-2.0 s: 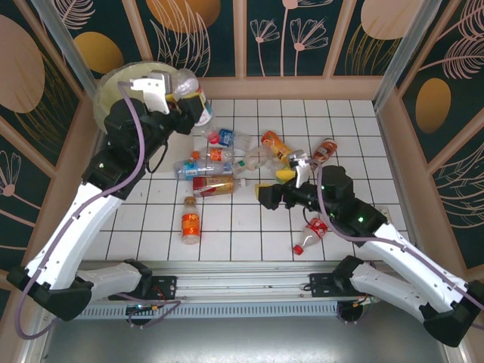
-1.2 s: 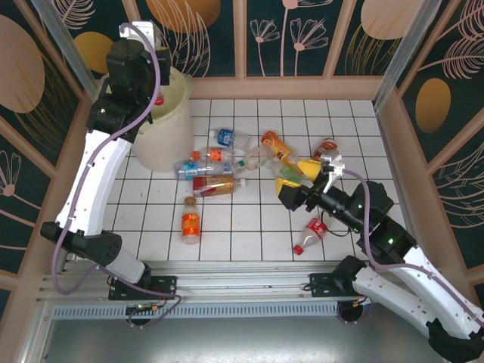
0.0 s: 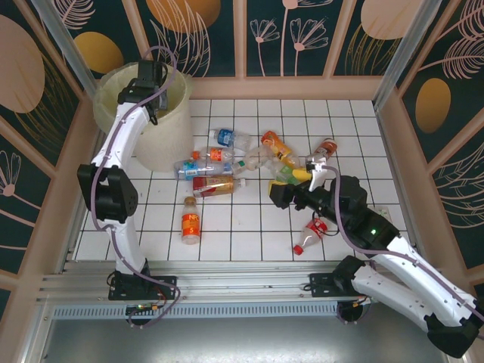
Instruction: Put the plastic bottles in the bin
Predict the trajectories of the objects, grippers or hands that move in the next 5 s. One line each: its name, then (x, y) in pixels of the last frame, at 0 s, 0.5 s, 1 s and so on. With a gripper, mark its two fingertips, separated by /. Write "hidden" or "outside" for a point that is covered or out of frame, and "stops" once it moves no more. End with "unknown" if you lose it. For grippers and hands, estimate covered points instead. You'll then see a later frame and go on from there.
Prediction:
clear bottle with red cap and white label: (155, 102) (152, 112) stops
amber bottle with red label: (217, 185) (217, 185) (217, 185) (217, 185) (217, 185) (216, 185) (214, 186) (211, 187) (209, 188) (212, 177) (221, 162)
robot's left gripper: (141, 98)/(156, 99) (127, 105)/(154, 104) (123, 90)/(153, 84) (142, 105)/(167, 98) (168, 166)/(184, 163) (170, 178)/(185, 179) (171, 178)/(186, 178) (171, 178)/(186, 178) (171, 178)/(186, 178) (168, 178)/(183, 175) (175, 171)/(186, 171)
robot's right gripper: (270, 182)/(293, 172) (268, 183)/(291, 175) (259, 189)/(281, 178) (244, 190)/(264, 175) (226, 186)/(242, 171) (220, 190)/(233, 175) (215, 195)/(227, 178) (213, 200)/(226, 182) (214, 198)/(224, 184) (213, 189)/(224, 177) (224, 175)/(234, 170)

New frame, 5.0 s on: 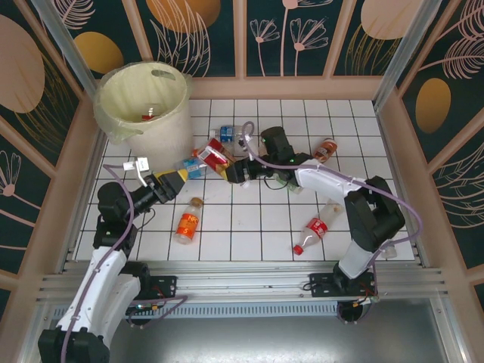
amber bottle with red label: (221, 162) (224, 157) (223, 161) (222, 164) (209, 133) (195, 102) (176, 87) (156, 76) (160, 97) (162, 107) hidden
robot's left gripper: (175, 171)/(185, 171) (197, 163)/(204, 169) (208, 149)/(213, 161) (215, 151)/(217, 158) (212, 138)/(216, 142) (185, 97)/(196, 98) (153, 69)/(170, 69) (138, 62)/(155, 62) (151, 84)/(165, 85) (156, 99)/(171, 101) (152, 104)/(177, 108)
robot's right gripper: (224, 175)/(234, 170) (228, 170)/(231, 169) (228, 176)/(229, 174) (227, 179)/(227, 178) (235, 182)/(236, 175) (251, 176)/(263, 161) (261, 173)/(277, 155) (265, 170)/(283, 153) (267, 171)/(286, 154) (264, 174)/(284, 159) (267, 169)/(292, 161)

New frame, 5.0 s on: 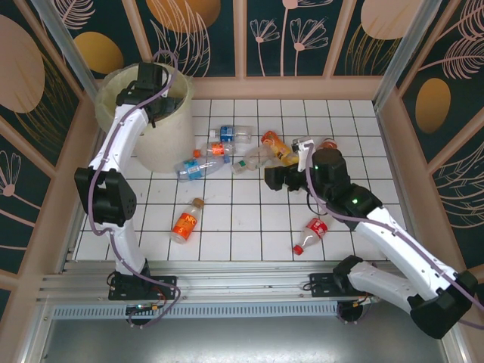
clear bottle with lime green label: (284, 175) (284, 175) (284, 175) (284, 175) (277, 170) (275, 169) (271, 169) (268, 165) (265, 160) (261, 159) (259, 162)
robot's left gripper: (151, 104)/(177, 108) (125, 97)/(157, 94) (185, 137)/(204, 137) (210, 177)/(225, 177) (211, 184)/(226, 184) (212, 186)/(226, 186) (213, 186)/(227, 186) (217, 179)/(228, 178) (229, 169)/(235, 169) (242, 160)/(245, 162) (250, 157)/(249, 161)
robot's right gripper: (267, 169)/(292, 161) (274, 169)/(300, 166) (281, 177)/(303, 176) (283, 179)/(307, 176) (273, 186)/(295, 181) (270, 188)/(289, 183) (268, 189)/(282, 184) (264, 182)/(278, 179) (262, 177)/(274, 176) (259, 182)/(266, 179) (259, 184)/(263, 181)

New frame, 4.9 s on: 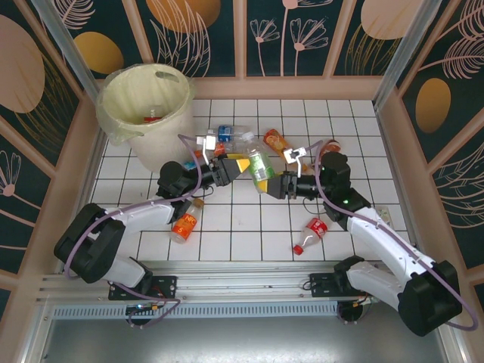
clear bottle with lime green label: (259, 162) (259, 163) (258, 164) (256, 167) (255, 168) (257, 152) (244, 123) (201, 78) (170, 58) (158, 74) (159, 93)
robot's left gripper: (249, 158)/(249, 162) (250, 156)/(249, 159) (254, 158)/(251, 164) (255, 157)/(252, 164) (254, 158)/(252, 162) (254, 142)/(257, 148) (236, 109)/(248, 116) (190, 69)/(209, 73) (154, 42)/(175, 44) (141, 68)/(159, 69) (145, 85)/(161, 86)
robot's right gripper: (259, 184)/(263, 181) (260, 185)/(262, 181) (260, 187)/(261, 182) (258, 190)/(259, 186) (258, 192)/(258, 186) (262, 193)/(268, 182) (278, 181)/(295, 168) (282, 177)/(301, 164) (281, 177)/(300, 164) (278, 176)/(297, 164) (276, 169)/(296, 157)

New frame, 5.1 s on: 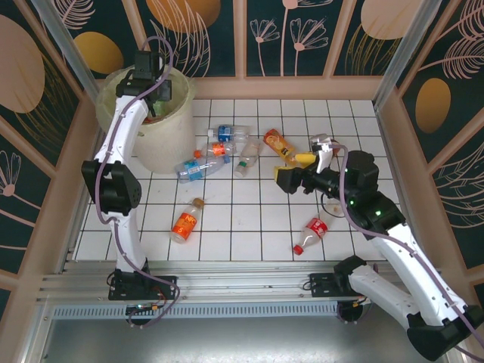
clear bottle with lime green label: (160, 97) (162, 102) (164, 106) stops
orange and yellow bottle: (284, 148) (284, 148) (284, 148) (284, 148) (284, 148) (284, 148) (284, 148) (284, 150) (284, 147) (262, 149) (249, 161)
robot's left gripper: (146, 88)/(162, 89) (144, 91)/(168, 91) (133, 77)/(163, 74) (154, 102)/(178, 99) (192, 154)/(204, 156) (201, 166)/(210, 169) (201, 167)/(210, 171) (201, 172)/(211, 174) (208, 173)/(219, 173) (229, 163)/(239, 166) (239, 149)/(244, 155)
robot's right gripper: (275, 169)/(295, 157) (277, 167)/(298, 158) (283, 173)/(306, 169) (280, 174)/(303, 173) (277, 160)/(302, 156) (281, 159)/(304, 152) (282, 161)/(302, 153) (284, 160)/(298, 154) (283, 161)/(297, 157) (260, 165)/(269, 163) (248, 181)/(252, 177)

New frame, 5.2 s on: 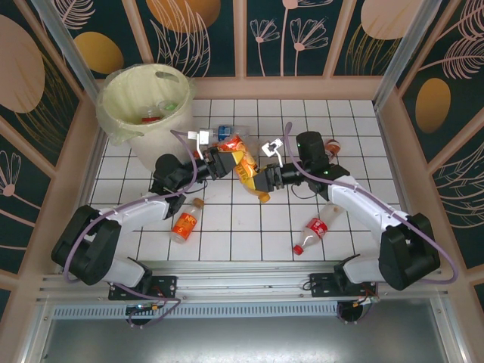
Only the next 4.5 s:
orange and yellow bottle: (244, 166) (227, 135) (209, 104) (191, 73) (179, 81) (167, 90) (155, 98) (147, 111) (141, 119) (140, 119)
robot's left gripper: (240, 149)/(242, 153) (237, 149)/(240, 152) (224, 117)/(233, 122) (178, 58)/(195, 61) (128, 44)/(146, 44) (134, 74)/(150, 74) (136, 85)/(158, 85) (129, 77)/(160, 75) (147, 92)/(173, 92) (176, 154)/(191, 156)
robot's right gripper: (247, 184)/(250, 179) (246, 184)/(250, 178) (262, 179)/(275, 168) (278, 168)/(298, 160) (275, 180)/(295, 172) (278, 180)/(300, 173) (282, 179)/(305, 175) (284, 179)/(308, 176) (282, 178)/(305, 178) (267, 172)/(291, 176)

